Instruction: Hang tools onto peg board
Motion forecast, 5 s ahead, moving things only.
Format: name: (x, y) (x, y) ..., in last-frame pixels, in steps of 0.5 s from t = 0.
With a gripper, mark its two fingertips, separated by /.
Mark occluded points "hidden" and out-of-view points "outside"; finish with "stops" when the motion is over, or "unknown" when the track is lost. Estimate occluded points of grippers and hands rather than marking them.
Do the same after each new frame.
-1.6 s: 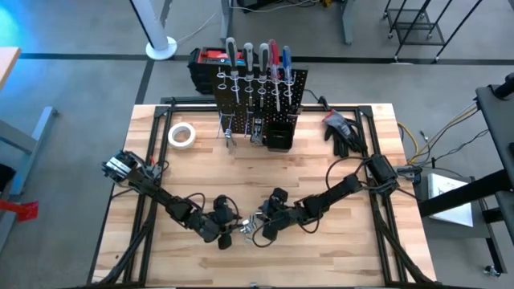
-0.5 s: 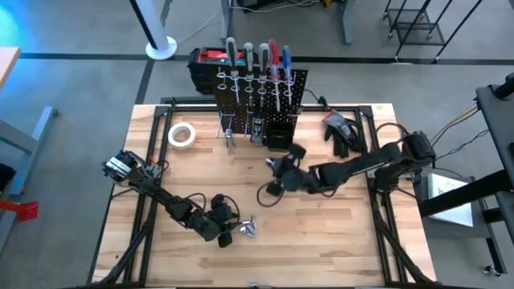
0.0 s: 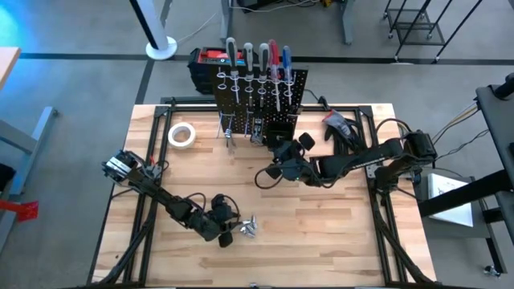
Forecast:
robot's left gripper: (240, 216)/(242, 222) (241, 212)/(243, 218) (244, 212)/(245, 217) (252, 213)/(253, 219) (249, 212)/(251, 219) (250, 210)/(251, 216) (248, 207)/(250, 212) (253, 210)/(255, 216) (255, 210)/(257, 216) (252, 210)/(254, 216) (250, 209)/(251, 215)
robot's right gripper: (272, 146)/(279, 139) (269, 170)/(277, 160) (268, 202)/(273, 191) (266, 229)/(269, 218) (265, 232)/(267, 221) (259, 222)/(262, 212) (255, 221)/(258, 211) (258, 221)/(260, 210) (260, 227)/(260, 216) (253, 228)/(252, 218) (255, 226)/(255, 219)

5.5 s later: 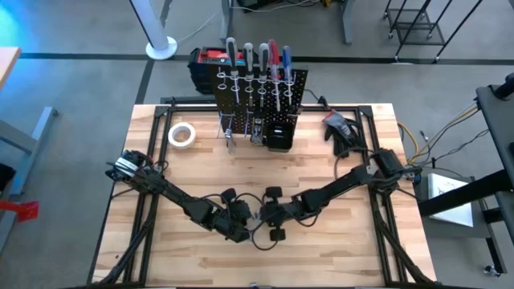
chrome socket: (257, 216) hidden (267, 223) (269, 223) (272, 213) (275, 202) (277, 169) (279, 136) stops
robot's left gripper: (248, 208)/(250, 214) (248, 207)/(250, 213) (247, 207)/(249, 213) (247, 207)/(249, 213) (247, 207)/(249, 213) (248, 210)/(250, 215) (248, 211)/(250, 217) (245, 216)/(246, 222) (240, 209)/(242, 215) (233, 204)/(235, 210) (232, 205)/(234, 210)
robot's right gripper: (260, 218)/(260, 213) (264, 215)/(264, 213) (273, 228)/(276, 214) (267, 234)/(270, 220) (273, 227)/(274, 223) (276, 204)/(277, 199) (275, 150)/(277, 146) (270, 157)/(279, 144) (259, 211)/(262, 197) (245, 211)/(245, 198) (245, 207)/(245, 197)

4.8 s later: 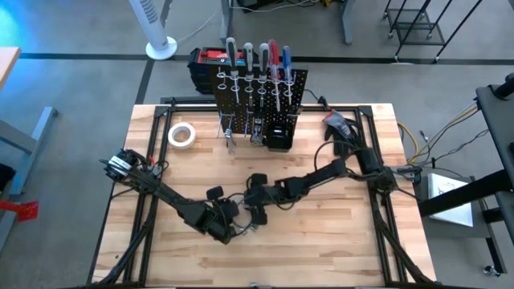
chrome socket: (240, 201) (239, 201) (244, 192) (257, 169) (269, 146) (278, 132) stops
chrome socket: (243, 230) (243, 230) (243, 230) (243, 230) (243, 230) (243, 230) (243, 230) (244, 230) (250, 223) (262, 203) (274, 183)
robot's left gripper: (232, 205)/(234, 210) (232, 205)/(234, 210) (231, 206)/(233, 211) (231, 206)/(233, 211) (231, 205)/(233, 210) (229, 212)/(231, 218) (240, 224)/(240, 233) (243, 223)/(244, 232) (244, 222)/(244, 224) (257, 199)/(258, 201) (274, 183)/(275, 185)
robot's right gripper: (245, 208)/(245, 195) (245, 202)/(244, 199) (245, 201)/(245, 199) (257, 179)/(257, 177) (276, 147)/(277, 145) (276, 143)/(283, 132) (276, 168)/(283, 156) (278, 181)/(283, 170) (285, 191)/(288, 184) (296, 197)/(297, 194) (299, 195)/(299, 195)

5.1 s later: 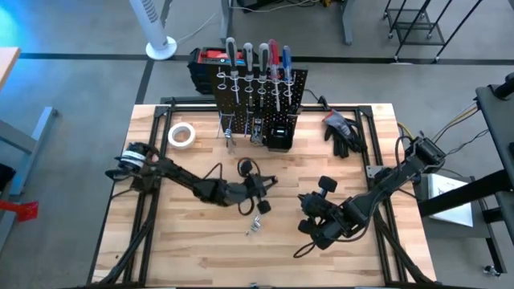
chrome socket: (276, 179) (281, 154) (281, 138) hidden (285, 137) stops
robot's left gripper: (276, 177)/(277, 180) (281, 154)/(282, 156) (281, 140)/(283, 143) (278, 132)/(281, 136) (273, 136)/(281, 148) (265, 176)/(269, 189) (252, 214)/(254, 227) (246, 217)/(247, 230) stops
robot's right gripper: (299, 196)/(300, 195) (302, 194)/(302, 194) (302, 194)/(302, 193) (302, 194)/(302, 193) (302, 194)/(302, 193) (290, 211)/(292, 205) (279, 225)/(281, 212) (270, 239)/(269, 226) (263, 230)/(260, 219) (261, 221)/(259, 213) (259, 222)/(256, 215)

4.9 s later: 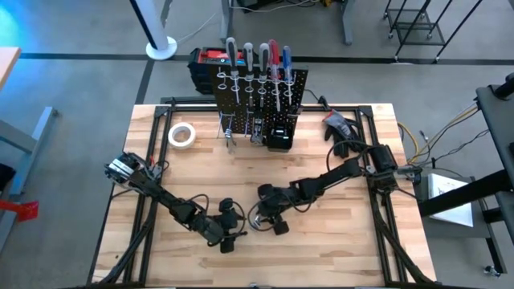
chrome socket: (258, 219) (256, 220) (254, 213) (256, 196) (265, 163) (273, 139) stops
small chrome socket: (247, 234) (247, 234) (247, 234) (245, 233) (244, 233) (244, 233) (244, 233) (244, 233) (245, 232) (246, 231) (259, 222)
chrome socket: (257, 225) (255, 226) (253, 228) (253, 228) (255, 226) (256, 224) (257, 222) (259, 220) (261, 217) (264, 213) (266, 210)
robot's left gripper: (246, 220)/(246, 232) (246, 220)/(246, 232) (245, 220)/(246, 232) (244, 216)/(245, 229) (243, 217)/(244, 230) (243, 223)/(244, 236) (240, 227)/(241, 239) (242, 226)/(241, 239) (246, 228)/(246, 235) (246, 230)/(246, 232) (258, 221)/(259, 224)
robot's right gripper: (259, 222)/(257, 215) (256, 223)/(255, 221) (253, 218)/(253, 216) (256, 200)/(256, 198) (266, 157)/(267, 155) (270, 142)/(274, 136) (269, 154)/(278, 142) (272, 179)/(279, 167) (274, 188)/(279, 179) (282, 197)/(284, 193) (288, 200)/(288, 200)

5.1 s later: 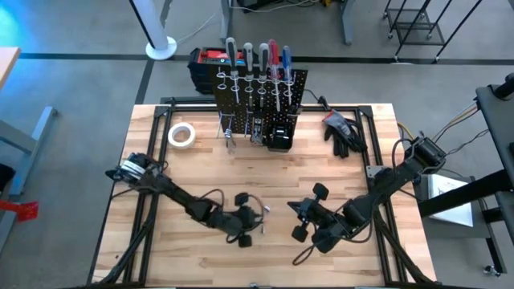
small chrome socket: (262, 220) (273, 174) (283, 138) hidden hidden hidden hidden hidden hidden hidden hidden
chrome socket: (267, 209) (270, 205) (273, 201) (276, 197) hidden hidden hidden hidden hidden (288, 194) (289, 194)
slim chrome socket: (263, 229) (280, 231) (294, 232) hidden hidden hidden hidden hidden hidden hidden hidden
robot's left gripper: (263, 217)/(264, 219) (282, 173)/(283, 176) (277, 134)/(278, 137) (274, 134)/(280, 148) (288, 195)/(286, 209) (285, 185)/(283, 199) (286, 187)/(285, 197) (285, 192)/(284, 194) stops
robot's right gripper: (288, 203)/(289, 203) (296, 207)/(296, 207) (299, 205)/(299, 205) (299, 205)/(299, 205) (312, 217)/(313, 215) (315, 231)/(322, 223) (319, 244)/(325, 235) (317, 235)/(320, 230) (316, 227)/(317, 226) (314, 223)/(314, 223) (312, 220)/(312, 220)

